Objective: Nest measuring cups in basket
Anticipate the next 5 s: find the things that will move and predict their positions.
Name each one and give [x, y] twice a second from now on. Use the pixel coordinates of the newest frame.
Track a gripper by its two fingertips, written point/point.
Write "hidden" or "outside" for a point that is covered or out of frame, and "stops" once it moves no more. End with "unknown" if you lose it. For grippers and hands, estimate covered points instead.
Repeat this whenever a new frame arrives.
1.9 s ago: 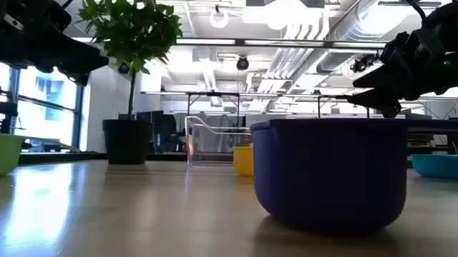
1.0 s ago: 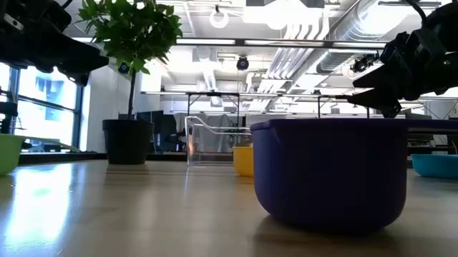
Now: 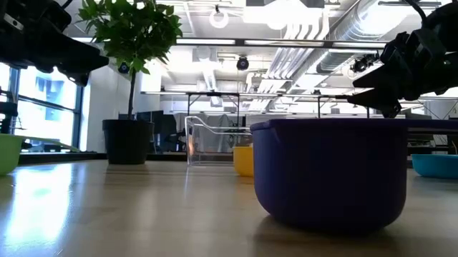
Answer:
robot's left gripper: [108, 61]/[100, 55] [108, 61]/[100, 55] [110, 56]/[104, 48] [113, 48]/[108, 36] outside outside [78, 10]/outside [61, 32]/[61, 19] [41, 41]/[41, 29] [14, 81]/[13, 73] [13, 102]/[13, 98]

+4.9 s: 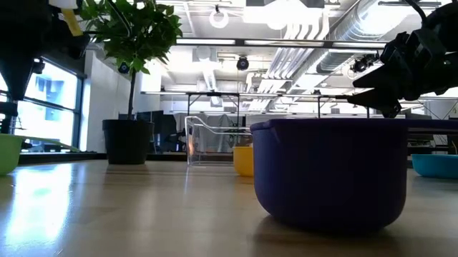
green measuring cup: [9, 153] [9, 153] [9, 153] [9, 153] [9, 153] [7, 152] [11, 148] [15, 128] [11, 55] hidden hidden
robot's left gripper: [17, 98]/[17, 94] outside [1, 127]/outside [0, 129]/outside [6, 130]/[1, 129] outside outside outside outside outside outside

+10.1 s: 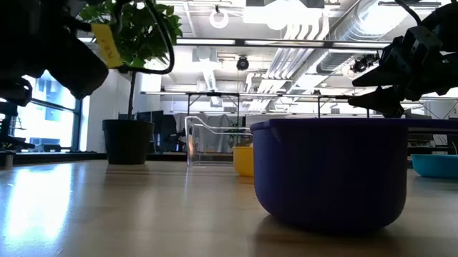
green measuring cup: hidden hidden hidden hidden hidden hidden hidden [28, 124] [89, 126] [121, 118] [116, 116]
orange measuring cup: hidden hidden hidden hidden hidden hidden hidden [36, 133] [91, 136] [122, 127] [118, 127]
robot's left gripper: outside outside outside outside outside outside outside outside [103, 132]/[103, 131] [113, 124]/[114, 122] [110, 126]/[111, 125]

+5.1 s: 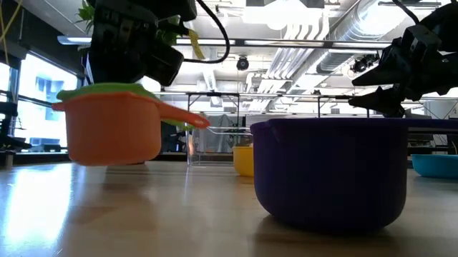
green measuring cup: [114, 116] [101, 129] [100, 143] [103, 146] [108, 146] stops
orange measuring cup: [117, 128] [101, 139] [99, 151] [102, 154] [108, 154] stops
robot's left gripper: [110, 129]/[110, 128] [102, 143]/[102, 141] [102, 139]/[104, 133] [127, 115]/[131, 106] [156, 76]/[160, 69] [152, 37]/[154, 31] [124, 24]/[125, 19] [110, 19]/[109, 13] [109, 18]/[109, 12] [105, 15]/[106, 9] [105, 15]/[106, 9]
robot's right gripper: [351, 86]/[347, 103] [351, 86]/[347, 103] [351, 86]/[347, 103] [349, 83]/[347, 103] [349, 21]/[341, 44] outside/[325, 7] [276, 0]/[275, 23] [235, 32]/[235, 53] [201, 21]/[198, 40] [192, 55]/[181, 65] [180, 71]/[172, 76]

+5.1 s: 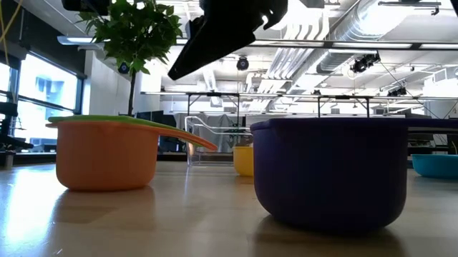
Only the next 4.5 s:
green measuring cup: [109, 146] [109, 146] [109, 146] [108, 144] [106, 141] [99, 146] stops
orange measuring cup: [109, 154] [109, 154] [109, 154] [108, 152] [105, 149] [99, 153] stops
robot's left gripper: [105, 15]/[106, 9] [106, 15]/[107, 9] [111, 18]/[113, 12] [111, 18]/[112, 12] [112, 18]/[113, 12] [110, 18]/[112, 12] [122, 51]/[123, 47] [127, 72]/[127, 69] [89, 58]/[87, 54] [52, 20]/[46, 13]
robot's right gripper: [180, 73]/[172, 78] [182, 97]/[171, 98] [188, 115]/[178, 117] [186, 122]/[176, 126] [189, 139]/[178, 143] [201, 118]/[193, 126] [214, 97]/[210, 114] [195, 80]/[204, 101] [174, 120]/[192, 129] [168, 111]/[192, 123]

